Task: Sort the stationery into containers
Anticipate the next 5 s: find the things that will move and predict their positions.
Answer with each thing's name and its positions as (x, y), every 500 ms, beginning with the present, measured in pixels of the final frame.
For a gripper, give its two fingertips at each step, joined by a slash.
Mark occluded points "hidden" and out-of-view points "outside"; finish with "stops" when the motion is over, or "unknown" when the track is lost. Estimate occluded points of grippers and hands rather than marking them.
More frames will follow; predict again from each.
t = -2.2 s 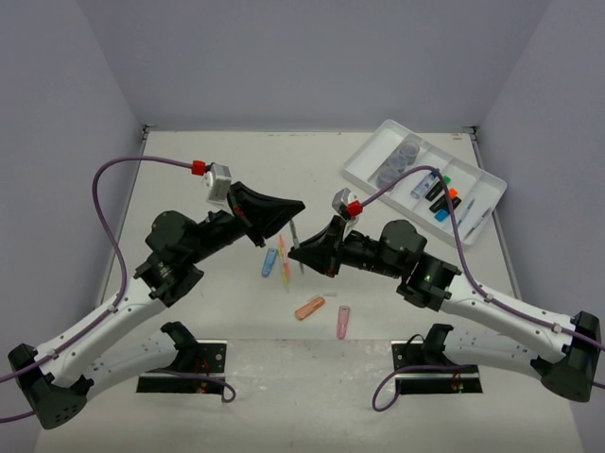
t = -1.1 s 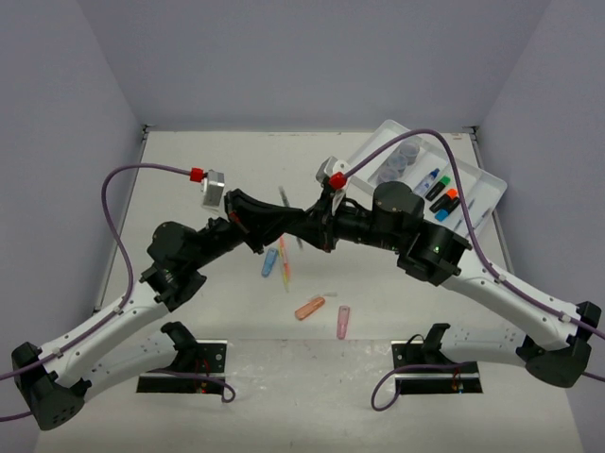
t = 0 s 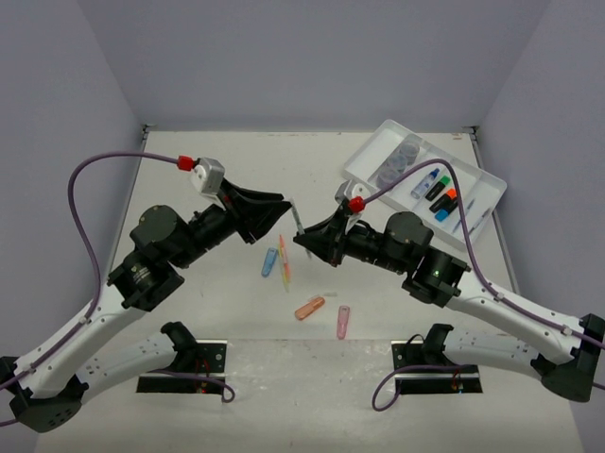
green and clear pen: (301, 228) (302, 233) (303, 239) (303, 241) (302, 239) (304, 236) (310, 234) (314, 233) (316, 232) (318, 230) (359, 218)
robot's left gripper: (283, 195)/(290, 201) (301, 195)/(301, 195) (307, 200)/(307, 200) (304, 195)/(304, 195) (309, 197)/(309, 197) (309, 197)/(309, 197) (306, 195)/(306, 195) (312, 195)/(312, 195) (317, 196)/(317, 196) (318, 194)/(318, 194) (254, 182)/(286, 187)
robot's right gripper: (295, 236)/(296, 234) (298, 243)/(300, 241) (298, 243)/(300, 241) (298, 249)/(300, 247) (297, 245)/(298, 243) (298, 240)/(300, 238) (301, 241)/(302, 239) (307, 238)/(309, 236) (310, 237)/(311, 235) (313, 234)/(315, 232) (345, 221)/(347, 220)

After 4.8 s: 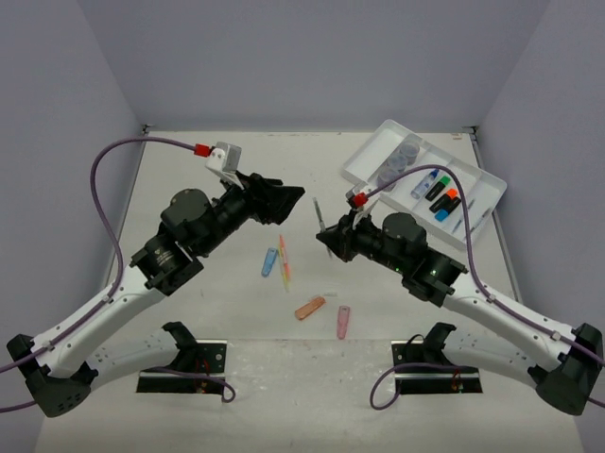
green and clear pen: (322, 228) (431, 196) (475, 210) (471, 213) (478, 222) stops
thin orange highlighter pen: (285, 259) (285, 259) (285, 259) (285, 259) (285, 259) (285, 259) (297, 255) (319, 249) (340, 243) (361, 237) (382, 231)
robot's left gripper: (283, 181)/(302, 188) (224, 205)/(258, 209) (203, 240)/(239, 241) (205, 240)/(241, 242) (208, 240)/(244, 243) (199, 239)/(236, 238) (192, 238)/(229, 235) (192, 238)/(229, 235) (192, 238)/(229, 235) (194, 238)/(231, 236) (268, 242)/(301, 252)
robot's right gripper: (318, 233)/(320, 231) (425, 196)/(428, 197) (469, 205)/(471, 207) (469, 214)/(476, 217) (443, 189)/(463, 197) (334, 233)/(348, 230) (281, 246)/(290, 244) (284, 256)/(290, 255) (286, 257)/(290, 256) (301, 250)/(303, 249) (385, 214)/(387, 214)

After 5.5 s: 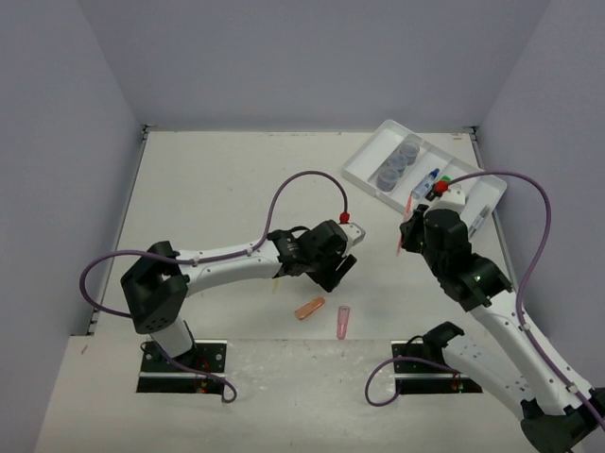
thin orange highlighter pen: (404, 225) (411, 226) (422, 226) (431, 226) (428, 226) (426, 226) stops
clear pen cap: (329, 293) (329, 293) (329, 293) (329, 293) hidden hidden hidden (329, 293) (327, 282) (319, 259) (319, 259)
robot's left gripper: (321, 268)/(337, 283) (332, 276)/(357, 278) (328, 285)/(347, 275) (330, 287)/(341, 279) (326, 293)/(335, 286) (326, 296)/(334, 289) (329, 295)/(334, 291) (331, 294)/(333, 293) (317, 276)/(334, 268) (306, 249)/(322, 238) (314, 260)/(324, 251)
robot's right gripper: (404, 225)/(406, 225) (412, 226)/(414, 226) (424, 227)/(426, 228) (429, 228)/(431, 229) (425, 227)/(427, 228) stops

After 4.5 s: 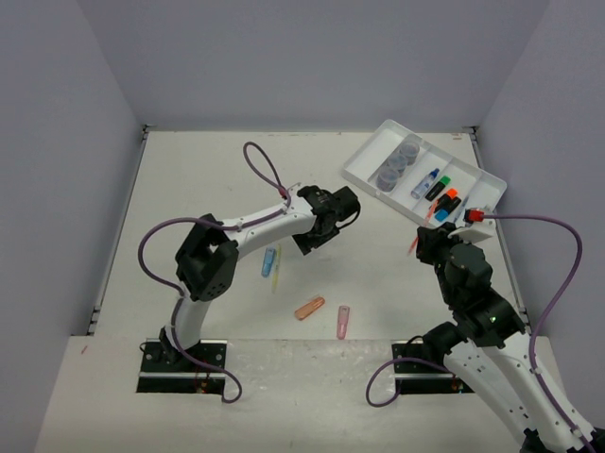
thin orange highlighter pen: (423, 226) (422, 227) (420, 227) (420, 227) (420, 227) (401, 227) (339, 264) (325, 272) (315, 279) (310, 281) (309, 284)
clear pen cap: (319, 259) (319, 259) (319, 259) hidden (319, 259) (315, 249) (293, 216) (295, 226) (300, 241) stops
robot's left gripper: (305, 249)/(322, 238) (313, 259)/(324, 250) (315, 262)/(325, 253) (318, 263)/(327, 255) (321, 261)/(324, 258) (318, 249)/(318, 249) (292, 208)/(293, 208) (304, 243)/(305, 244) stops
robot's right gripper: (421, 227)/(423, 228) (421, 227)/(423, 228) (419, 227)/(421, 228) (418, 228)/(420, 228) (418, 227)/(420, 228) (406, 229)/(407, 229) (338, 263)/(339, 262) (311, 286)/(311, 284) stops

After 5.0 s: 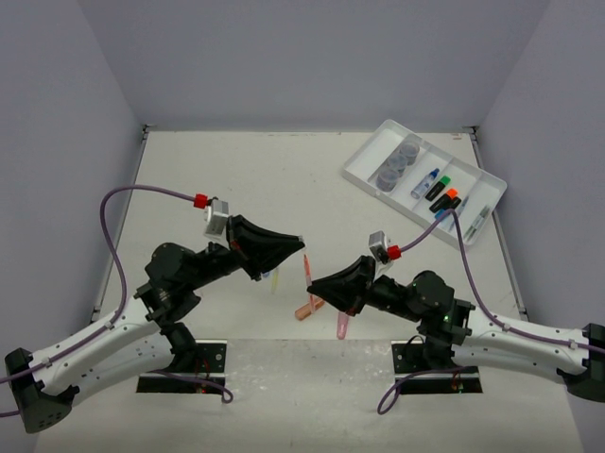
thin orange highlighter pen: (309, 284) (312, 278) (312, 277) (312, 277) (313, 274) (314, 269) (318, 265) stops
clear pen cap: (302, 243) (305, 243) (305, 239) (305, 235) (308, 235) (310, 235) (316, 237) (316, 236) stops
robot's left gripper: (302, 239)/(302, 240) (305, 239)/(305, 240) (303, 231)/(303, 232) (306, 231)/(306, 232) (308, 232)/(309, 233) (310, 232)/(310, 233) (319, 235)/(320, 235) (320, 231)/(323, 237) (325, 239)/(325, 239) (324, 242)/(324, 242) (320, 231)/(326, 251)
robot's right gripper: (308, 286)/(309, 284) (311, 280)/(311, 278) (311, 281)/(311, 279) (311, 279)/(312, 277) (312, 275)/(313, 273) (313, 273)/(314, 271) (317, 267)/(318, 265) (322, 264)/(323, 262) (318, 262)/(320, 260) (304, 264)/(307, 259) (302, 264)/(303, 263)

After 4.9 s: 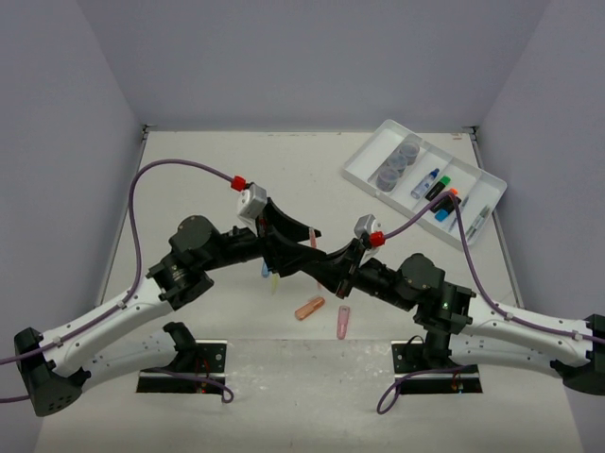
thin orange highlighter pen: (316, 260) (316, 260) (317, 259) (317, 244) (311, 226) (320, 239) (325, 247) (328, 250) (336, 240) (361, 230) (423, 215)
clear pen cap: (312, 235) (313, 235) (314, 234) (312, 221) (306, 202) (321, 215) (327, 224) (329, 226) (337, 216) (341, 210) hidden
robot's left gripper: (321, 233)/(326, 252) (319, 223)/(323, 233) (324, 230)/(324, 231) (321, 215)/(322, 215) (314, 199)/(315, 199) (301, 203)/(321, 226) (317, 204)/(332, 225) (339, 224)/(339, 224) (334, 216)/(340, 225) (245, 184)/(282, 186) (204, 240)/(242, 239)
robot's right gripper: (302, 264)/(303, 262) (302, 264)/(303, 262) (303, 263)/(303, 262) (305, 242)/(306, 240) (301, 229)/(302, 227) (309, 244)/(310, 242) (312, 255)/(313, 254) (315, 258)/(315, 257) (320, 250)/(321, 249) (363, 226)/(364, 225) (431, 212)/(433, 213)

